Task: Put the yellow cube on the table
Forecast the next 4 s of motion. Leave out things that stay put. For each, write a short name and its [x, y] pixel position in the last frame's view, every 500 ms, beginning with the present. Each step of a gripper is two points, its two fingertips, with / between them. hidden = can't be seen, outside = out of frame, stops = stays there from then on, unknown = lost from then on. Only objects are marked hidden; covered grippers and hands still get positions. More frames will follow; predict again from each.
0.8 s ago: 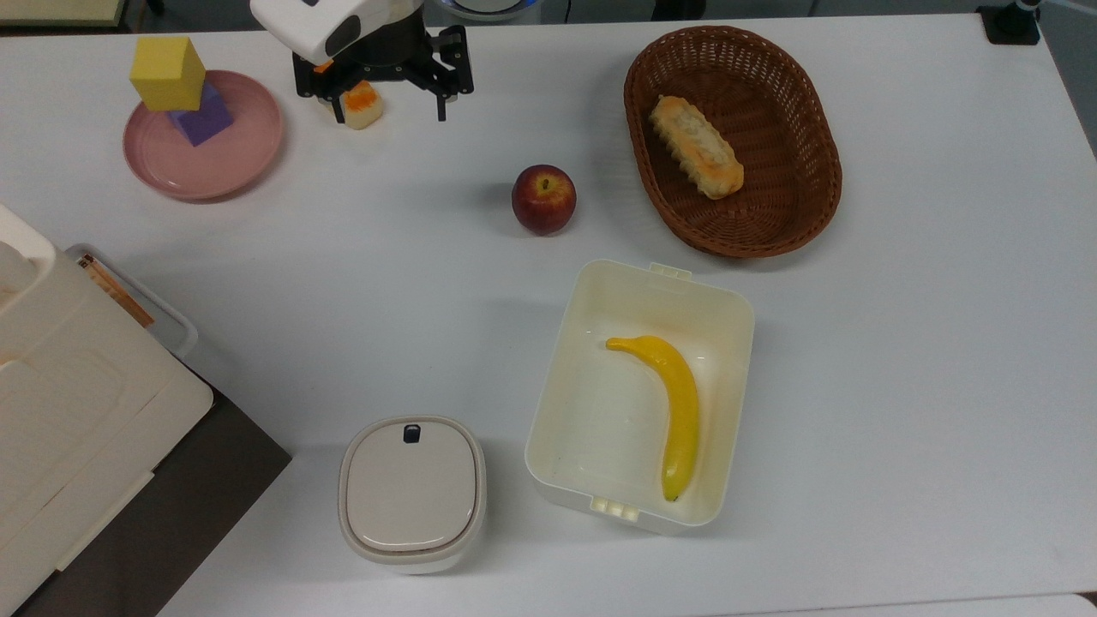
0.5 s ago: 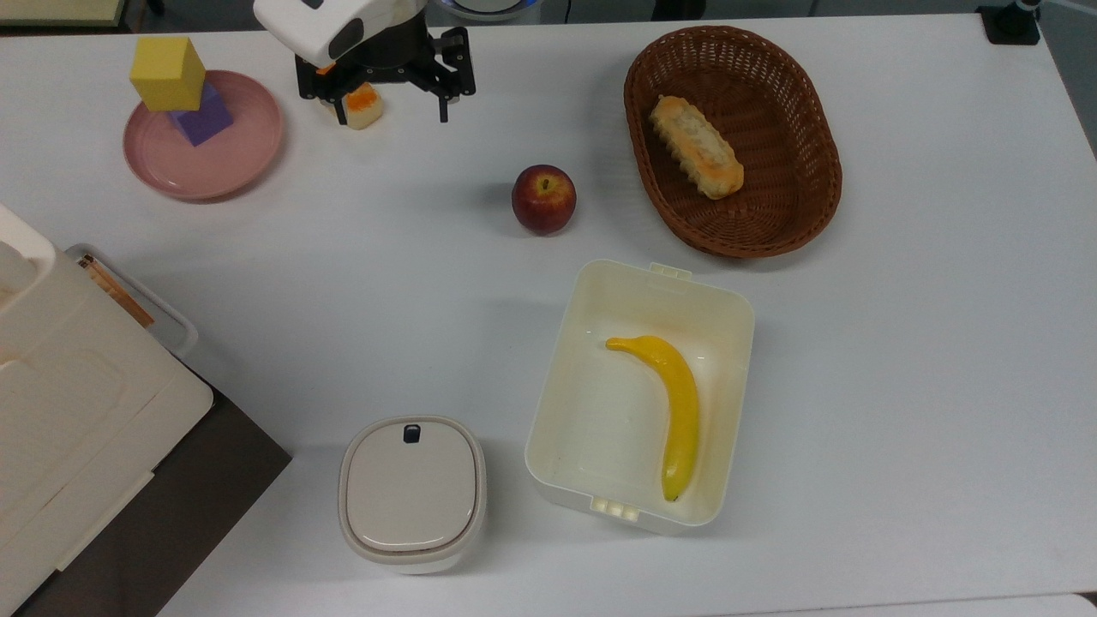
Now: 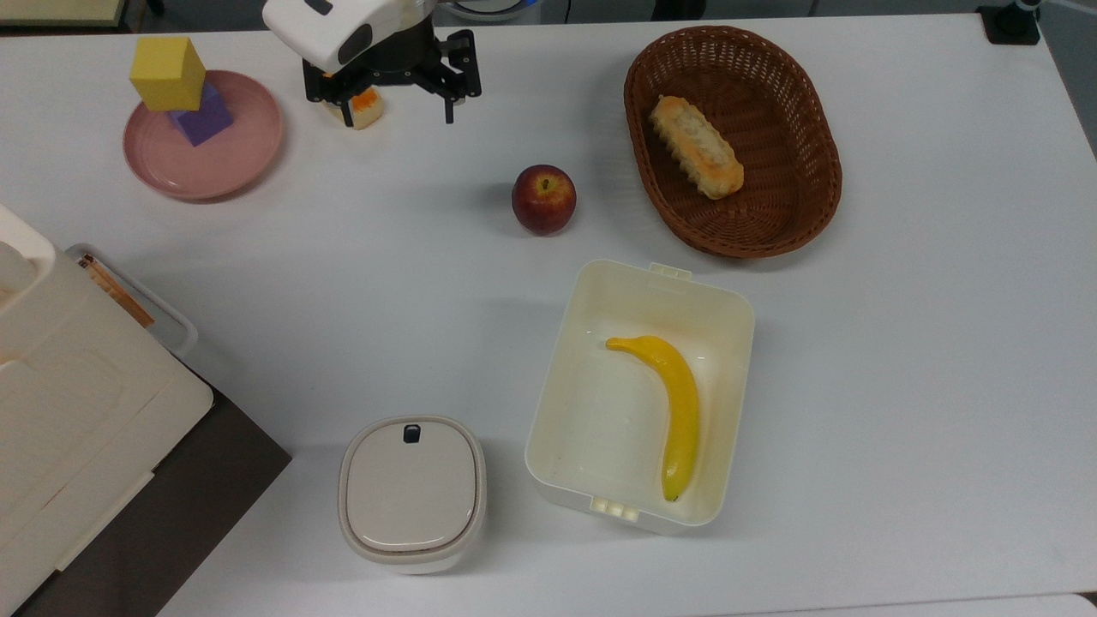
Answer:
yellow cube: [166, 74] [166, 74] [166, 74] [166, 74] [166, 74] [166, 74] [164, 78] [191, 95] [269, 129]
gripper: [352, 116]/[443, 112] [351, 113]/[441, 110] [273, 70]/[365, 69] [155, 32]/[243, 28] [118, 45]/[197, 40] [125, 70]/[199, 64] [136, 68]/[176, 65] [150, 73]/[190, 69] [250, 117]/[319, 114]

